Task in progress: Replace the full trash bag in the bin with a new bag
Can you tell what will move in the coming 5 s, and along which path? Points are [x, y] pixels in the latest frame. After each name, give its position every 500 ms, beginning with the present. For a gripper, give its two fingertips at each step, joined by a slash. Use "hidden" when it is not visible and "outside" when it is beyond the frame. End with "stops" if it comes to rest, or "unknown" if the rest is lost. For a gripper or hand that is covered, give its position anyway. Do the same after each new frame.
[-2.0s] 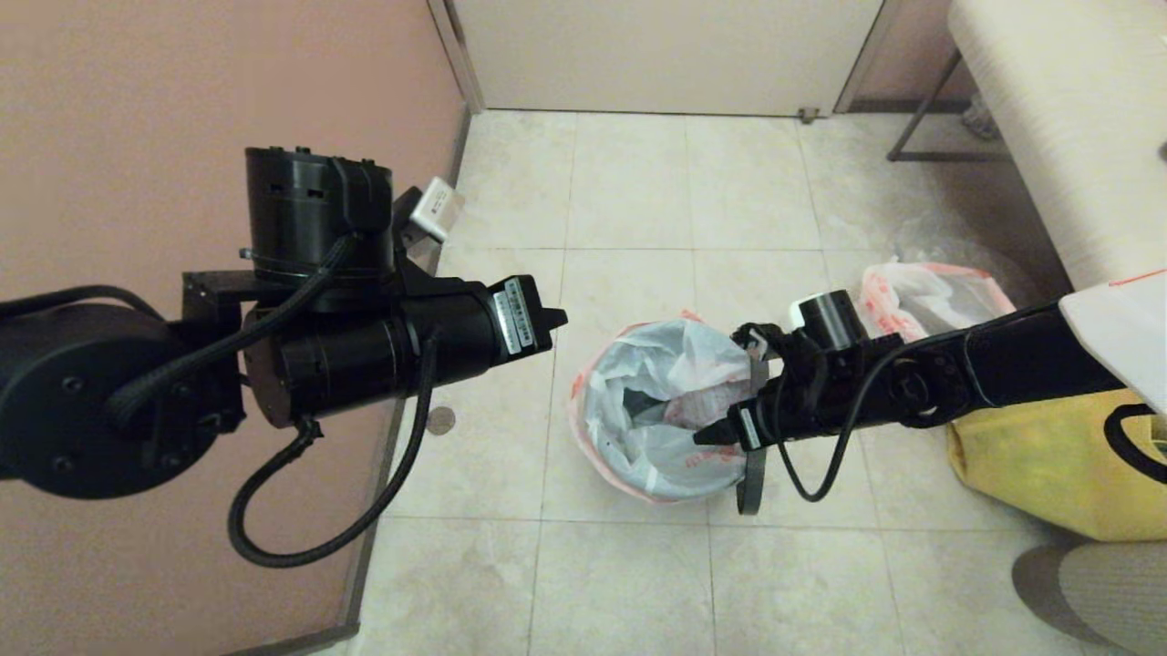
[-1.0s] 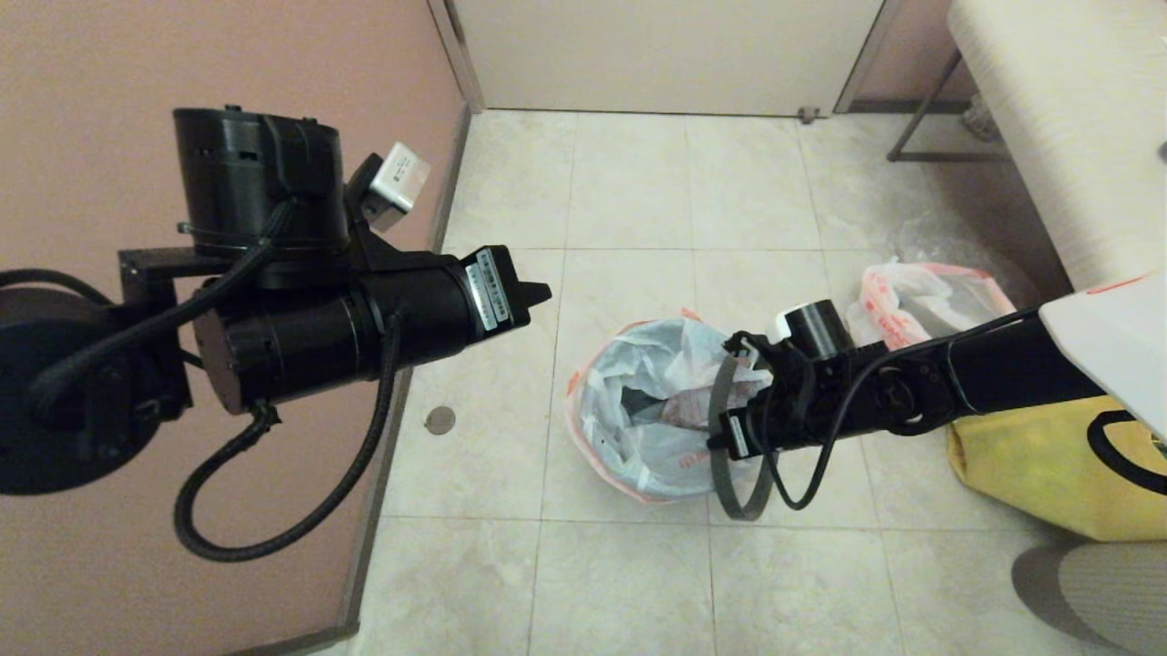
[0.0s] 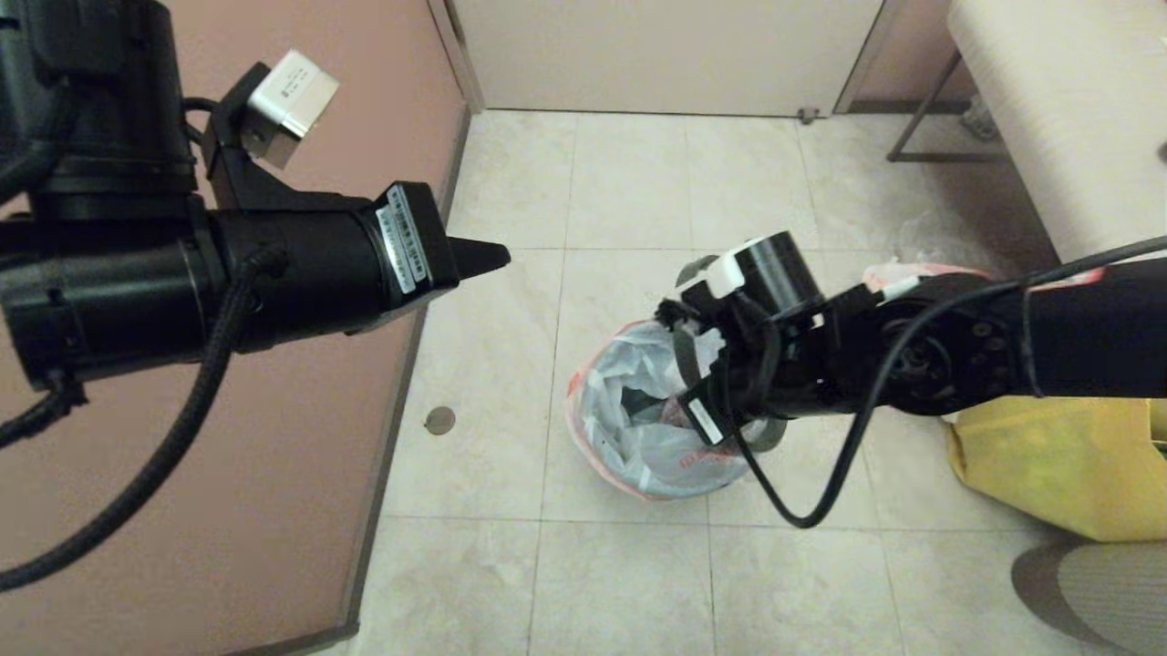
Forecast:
gray bin rim ring: [729, 355] [705, 383] [680, 410] [670, 413] [660, 408] [667, 400] [671, 392] [662, 395] stops
robot's left gripper: [505, 255]/[506, 254] [482, 252]/[483, 251] [477, 246]/[478, 245] [475, 244]/[477, 243] [457, 226]/[458, 225] [444, 223]/[446, 223] [454, 233]/[456, 232] [447, 226]/[448, 225] [480, 268]/[482, 267] [535, 341]/[536, 341] [567, 348]/[568, 348]
robot's right gripper: [703, 391]/[704, 390] [669, 449]/[670, 447] [646, 481]/[646, 479] [648, 491]/[649, 489] [637, 482]/[638, 480] [643, 480]/[644, 478] [648, 486]/[653, 470] [621, 510]/[641, 454] [647, 450]/[681, 422] [669, 369]/[670, 369] [688, 373]/[689, 373]

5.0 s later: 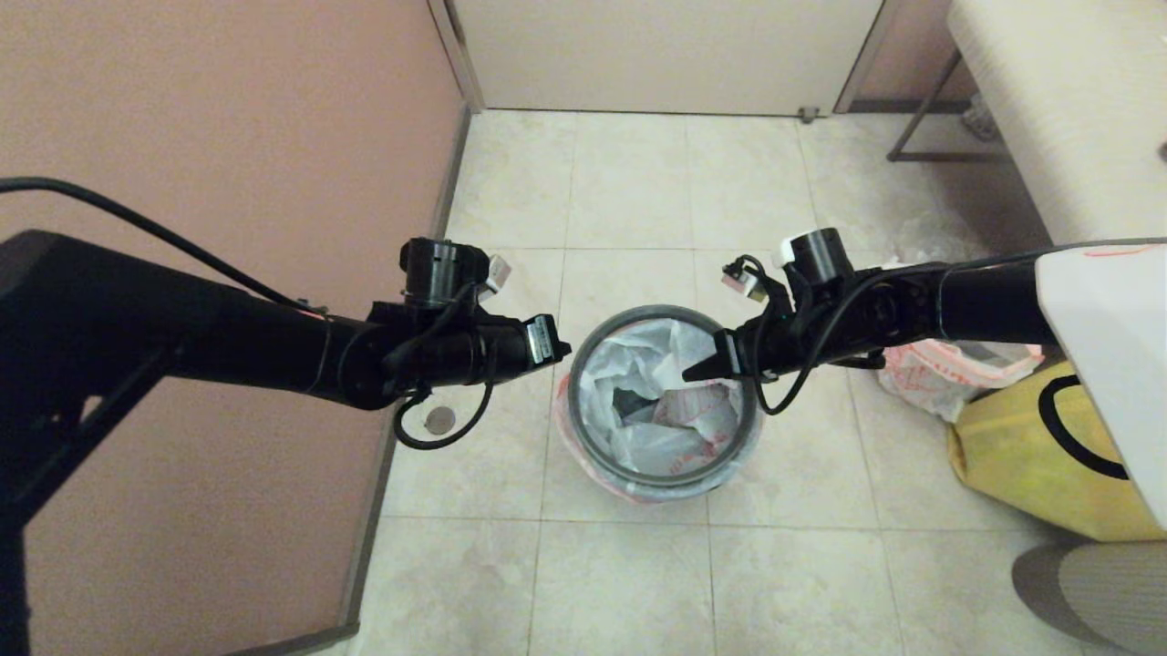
gray bin rim ring: [662, 395] [648, 385] [640, 384] [637, 385] [655, 392] [661, 396] [665, 400] [666, 405] stops
robot's left gripper: [567, 348]/[568, 348] [578, 372]/[579, 371] [578, 376]/[579, 376] [588, 309]/[589, 309] [578, 256]/[579, 256] [577, 249]/[578, 249] [579, 252]/[580, 252] [579, 251]/[580, 251] [582, 257]/[583, 256] [607, 320]/[608, 320] [599, 376]/[600, 376]
robot's right gripper: [688, 373]/[689, 373] [701, 387]/[701, 387] [703, 396]/[704, 396] [704, 413]/[705, 413] [716, 431]/[717, 430] [726, 436]/[727, 435] [696, 444]/[697, 443] [699, 480]/[700, 479] [688, 445]/[690, 444] [701, 414]/[702, 414] [731, 410]/[731, 410]

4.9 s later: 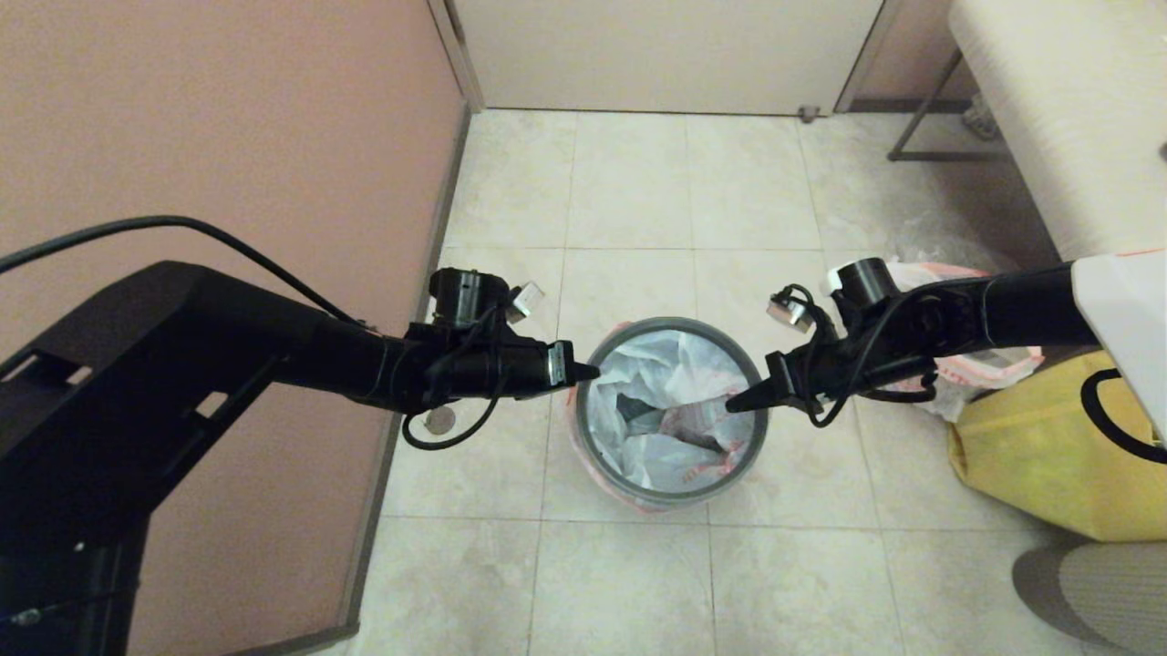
robot's left gripper: [599, 373]/[600, 373] [596, 386]/[597, 386] [598, 397]/[599, 397] [598, 401]/[599, 401] [605, 390]/[606, 389] [606, 338]/[607, 338] [465, 335]/[467, 335] [175, 384]/[178, 385] outside outside outside
robot's right gripper: [729, 406]/[729, 406] [732, 428]/[733, 428] [735, 432]/[735, 433] [737, 434]/[737, 434] [737, 423]/[738, 423] [777, 386]/[777, 386] [917, 393]/[918, 393] [1127, 483]/[1130, 483] outside outside outside

